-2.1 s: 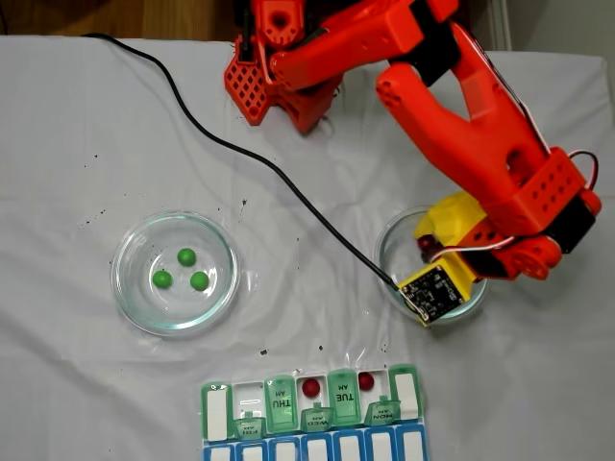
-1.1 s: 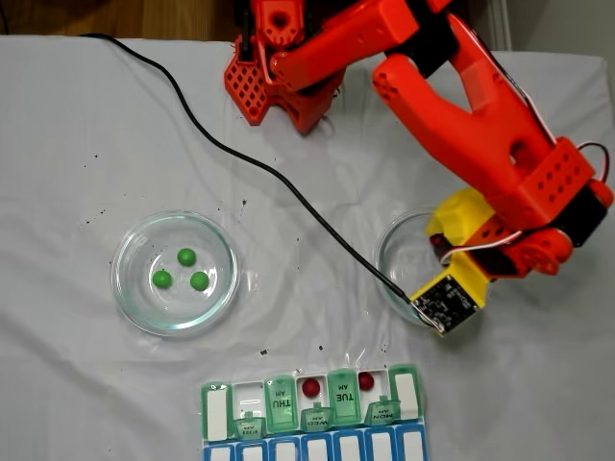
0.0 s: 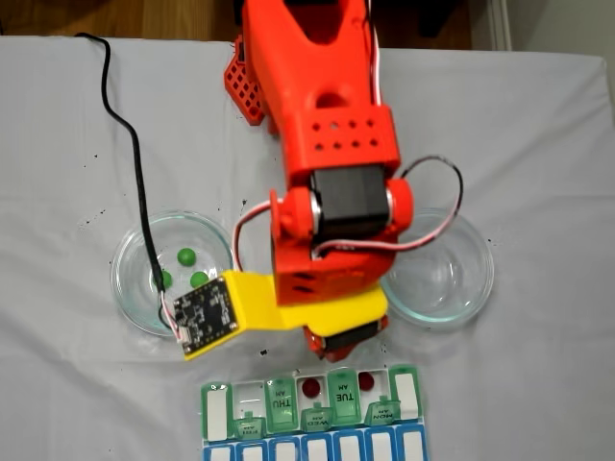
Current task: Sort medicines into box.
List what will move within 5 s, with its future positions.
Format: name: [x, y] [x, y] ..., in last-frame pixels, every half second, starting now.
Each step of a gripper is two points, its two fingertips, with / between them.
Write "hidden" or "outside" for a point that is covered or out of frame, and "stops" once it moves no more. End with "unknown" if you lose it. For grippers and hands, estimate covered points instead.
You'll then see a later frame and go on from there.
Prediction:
red pill: hidden [259, 369] [259, 375] [259, 386] [259, 396] [258, 407] [258, 398] [258, 391] [253, 395] [245, 401] [243, 408]
gripper: [323, 335]/[328, 347] [286, 347]/[290, 359] [237, 356]/[239, 368] [248, 370]/[250, 382] [262, 382]/[264, 393] [261, 400]/[263, 412] [261, 391]/[263, 402] [264, 381]/[266, 392] [256, 392]/[257, 403] [249, 399]/[249, 410] [247, 408]/[247, 423]

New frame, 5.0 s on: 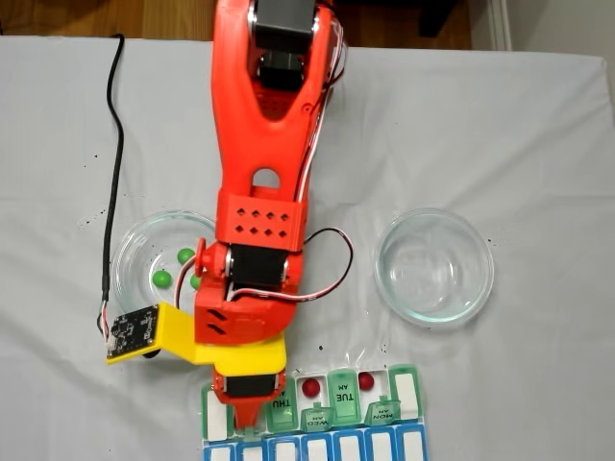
red pill: [243, 408] hidden [246, 391] stops
gripper: [247, 408]/[247, 423] [251, 399]/[253, 430] [255, 334]/[255, 335] [211, 288]/[211, 288] [197, 278]/[199, 282] [201, 273]/[208, 293] [201, 278]/[207, 294] [199, 279]/[204, 294] [198, 282]/[203, 294] [204, 277]/[209, 290] [207, 275]/[214, 293]

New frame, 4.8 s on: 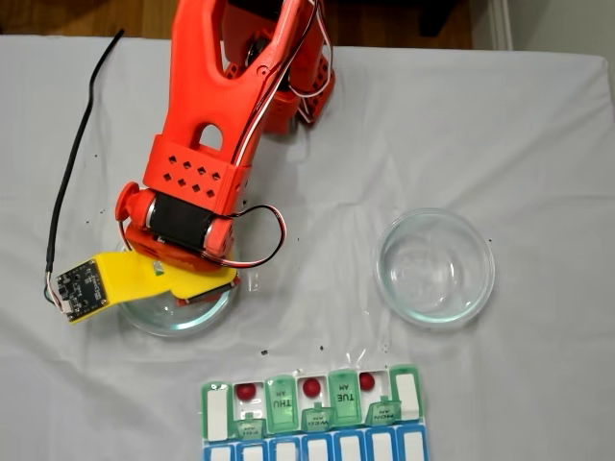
green pill: hidden hidden hidden hidden hidden hidden hidden hidden hidden [192, 299] [281, 321]
gripper: [207, 275]/[212, 289] [207, 273]/[215, 293] [207, 273]/[215, 293] [199, 281]/[207, 303] [197, 286]/[205, 307] [199, 286]/[207, 306] [202, 286]/[209, 304] [204, 282]/[211, 297] [206, 282]/[211, 292] [180, 307]/[185, 318] [315, 322]/[321, 331]

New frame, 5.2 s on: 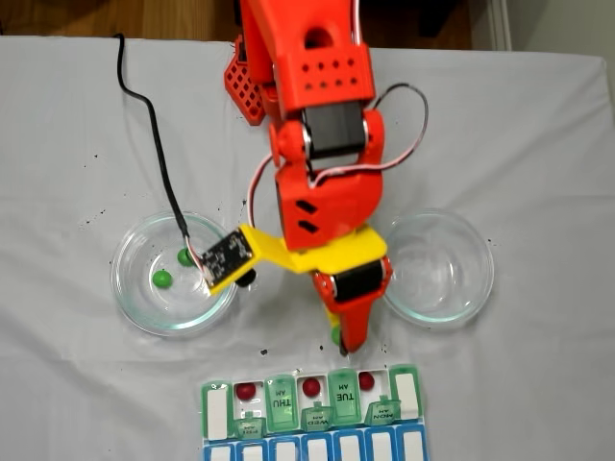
green pill: [340, 335] [347, 347] [355, 357] [364, 367] [374, 376] [378, 384] [373, 387] [375, 392] stops
gripper: [337, 332]/[343, 341] [344, 350]/[349, 359] [354, 358]/[358, 368] [371, 366]/[376, 376] [382, 375]/[387, 385] [385, 387]/[390, 397] [376, 385]/[383, 397] [374, 382]/[388, 405] [353, 340]/[354, 341] [255, 296]/[255, 296] [219, 270]/[221, 274]

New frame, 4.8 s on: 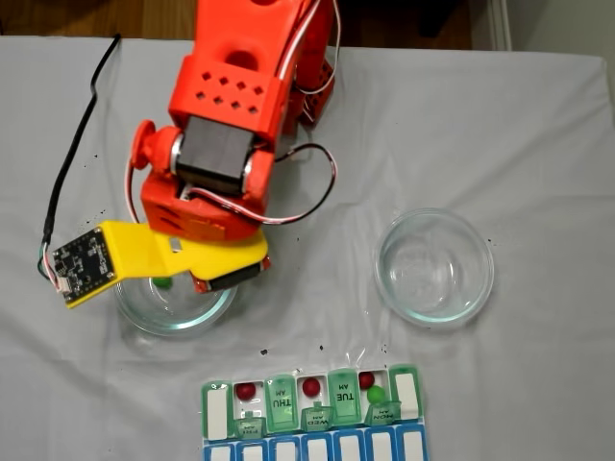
gripper: [225, 277]/[225, 277] [205, 259]/[215, 280] [195, 252]/[207, 276] [193, 241]/[209, 267] [186, 247]/[202, 274] [188, 249]/[202, 274] [183, 247]/[197, 269] [186, 243]/[199, 262] [189, 240]/[202, 257] [194, 234]/[206, 250] [194, 234]/[200, 243]

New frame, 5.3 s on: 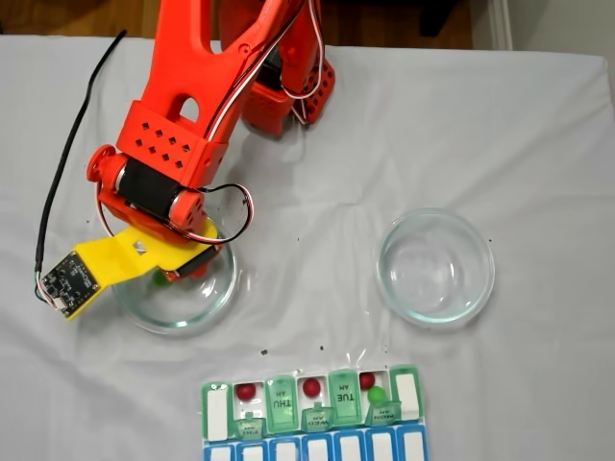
green pill: hidden hidden hidden [231, 308] [295, 350] [313, 383] [319, 402] [312, 408] [313, 404] stops
gripper: [192, 236]/[199, 245] [194, 236]/[200, 243] [196, 248]/[202, 257] [239, 308]/[244, 317] [299, 354]/[305, 362] [319, 385]/[325, 394] [322, 404]/[327, 414] [313, 412]/[320, 424] [307, 408]/[318, 426] [287, 333]/[287, 334] [214, 286]/[214, 286]

